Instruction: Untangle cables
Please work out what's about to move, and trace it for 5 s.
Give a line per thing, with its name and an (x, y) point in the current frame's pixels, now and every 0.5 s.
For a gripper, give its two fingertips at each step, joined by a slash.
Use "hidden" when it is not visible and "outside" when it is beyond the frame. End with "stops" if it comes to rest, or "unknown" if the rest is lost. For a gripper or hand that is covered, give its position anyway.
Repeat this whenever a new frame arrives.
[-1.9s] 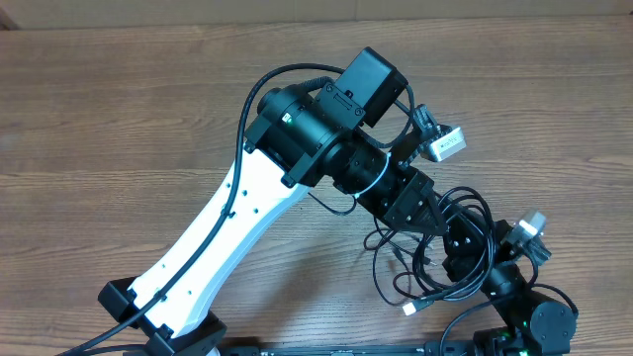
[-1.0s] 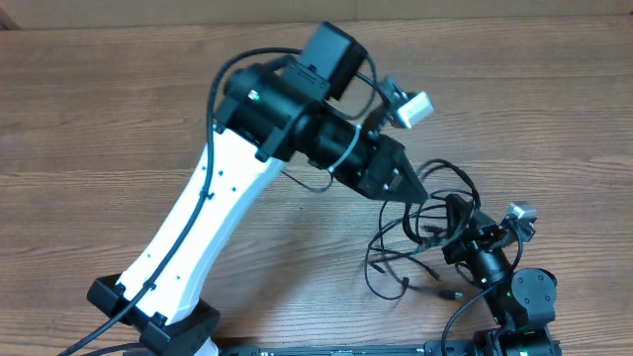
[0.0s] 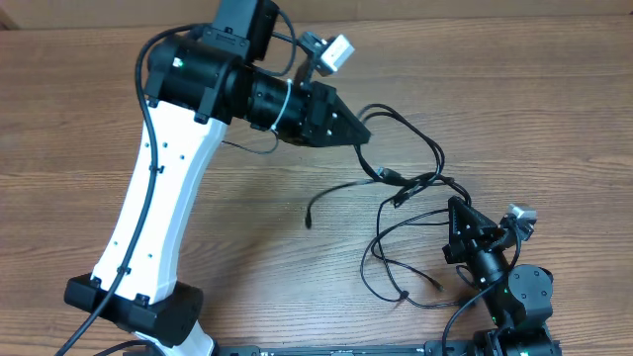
tangled black cables: (402, 201) (394, 190) (336, 172) (365, 186) (379, 200) (376, 232) (384, 224) (386, 209) (338, 199) (369, 201) (392, 222)
robot's left gripper: (364, 134)/(364, 134) (348, 130)/(348, 130) (339, 133)/(339, 133) (380, 161)/(380, 161) (400, 182)/(400, 183) (421, 237)/(421, 237) (397, 225)/(397, 225) (345, 187)/(345, 187) (318, 169)/(319, 170) (396, 174)/(397, 175) (442, 202)/(442, 202)
robot's right gripper: (455, 199)/(455, 199) (455, 199)/(457, 199) (443, 197)/(474, 199) (425, 203)/(456, 192) (422, 205)/(452, 191) (423, 205)/(453, 194) (430, 202)/(462, 198) (434, 200)/(468, 200) (442, 198)/(476, 201) (435, 198)/(471, 197) (433, 199)/(470, 197)

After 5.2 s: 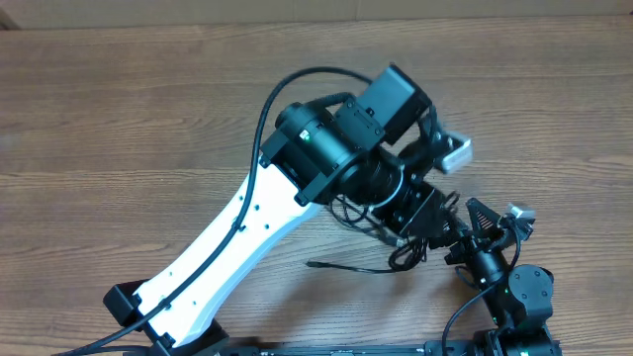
tangled black cables: (394, 234) (387, 220) (381, 206) (371, 198) (375, 198) (390, 198) (420, 209) (422, 210) (379, 197) (343, 188) (339, 199)
robot's left gripper: (438, 233)/(438, 233) (412, 248)/(412, 248) (338, 183)/(339, 183) (299, 154)/(300, 154) (300, 151)/(300, 152) (373, 150)/(374, 150) (480, 184)/(481, 184) (452, 108)/(452, 108) outside (286, 40)/(286, 40) (236, 124)/(287, 125)
robot's right gripper: (433, 199)/(470, 199) (443, 200)/(481, 207) (450, 200)/(489, 212) (454, 199)/(493, 212) (447, 196)/(485, 203) (439, 199)/(476, 202) (441, 200)/(479, 206) (449, 200)/(488, 211) stops

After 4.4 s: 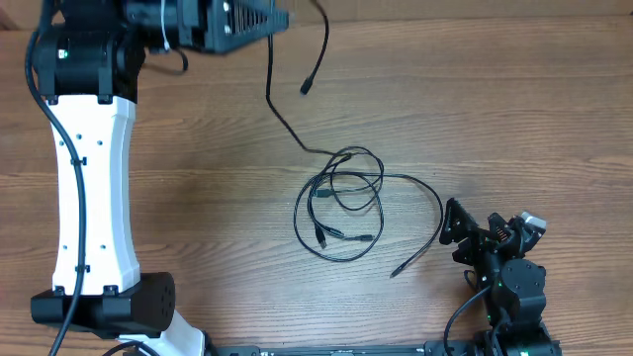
tangled black cables: (344, 186) (340, 197) (336, 208) (336, 208) (336, 208) (336, 208) (336, 208) (337, 208) (338, 208) (340, 209) (347, 178)
robot's left gripper: (284, 23)/(284, 23) (248, 123)/(279, 121) (236, 128)/(290, 131) (277, 149)/(323, 164) (298, 161)/(335, 173) (324, 154)/(352, 166) (332, 151)/(360, 164) (348, 150)/(374, 164) (348, 155)/(372, 168) (358, 163)/(359, 163) (358, 135)/(358, 135)

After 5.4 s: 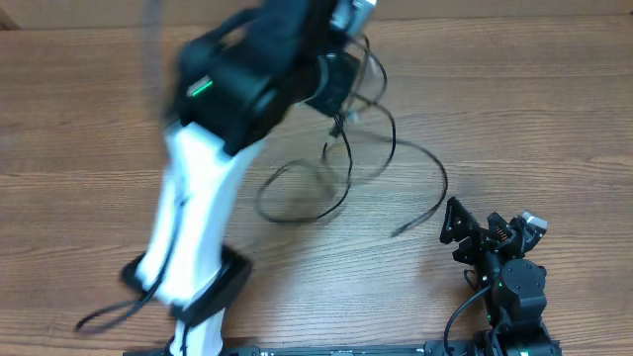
tangled black cables: (354, 148) (329, 148) (326, 178) (344, 190) (378, 214) (390, 225) (397, 213) (393, 193) stops
robot's left gripper: (332, 65)/(333, 65) (291, 67)/(292, 67) (325, 97)/(325, 97) (374, 123)/(374, 123) (416, 168)/(417, 168) (436, 199)/(436, 199) (382, 173)/(382, 173) (345, 155)/(362, 171) (363, 143)/(411, 177) (369, 173)/(413, 193) (387, 165)/(421, 170)
robot's right gripper: (453, 200)/(491, 213) (453, 200)/(491, 212) (427, 201)/(459, 187) (420, 208)/(448, 191) (420, 207)/(448, 192) (436, 200)/(468, 207) (458, 200)/(493, 218) stops

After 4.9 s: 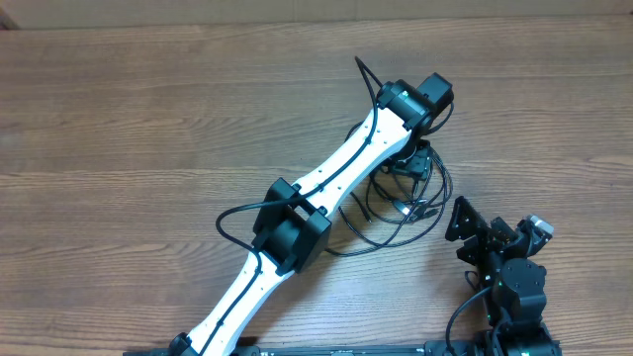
tangled black cables: (393, 193) (393, 193) (393, 193) (393, 193) (393, 193) (355, 185) (328, 177) (327, 184) (327, 191) (329, 194) (331, 198)
robot's left gripper: (383, 169)/(416, 175) (383, 166)/(417, 170) (384, 166)/(414, 169) (384, 168)/(411, 171) (397, 169)/(397, 169) (363, 168)/(363, 168) (319, 116)/(319, 116) (309, 139)/(310, 139) (321, 147)/(321, 147) (323, 152)/(323, 152) (346, 172)/(346, 173)

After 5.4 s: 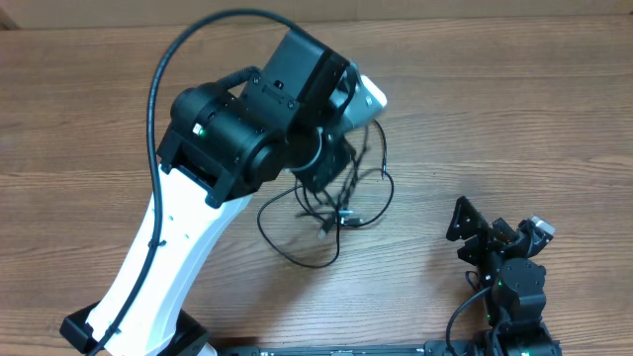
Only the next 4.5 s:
tangled black cables: (333, 201) (336, 205) (338, 210) (344, 215) (355, 220) (366, 224) (379, 217) (409, 198) (433, 180) (440, 176)
robot's left gripper: (334, 150)/(334, 150) (366, 188)/(366, 188) (353, 178)/(353, 178) (357, 179)/(358, 180) (376, 184)/(376, 185) (392, 194)/(392, 195) (412, 222)/(412, 222) (410, 224)/(410, 224) (399, 212)/(399, 212) (396, 204)/(396, 204)
robot's right gripper: (462, 200)/(497, 219) (474, 197)/(508, 219) (426, 212)/(466, 201) (421, 214)/(466, 196) (407, 211)/(441, 190) (415, 202)/(451, 186) (429, 173)/(470, 167) (465, 139)/(521, 145) (493, 117)/(558, 126) (504, 113)/(573, 123)

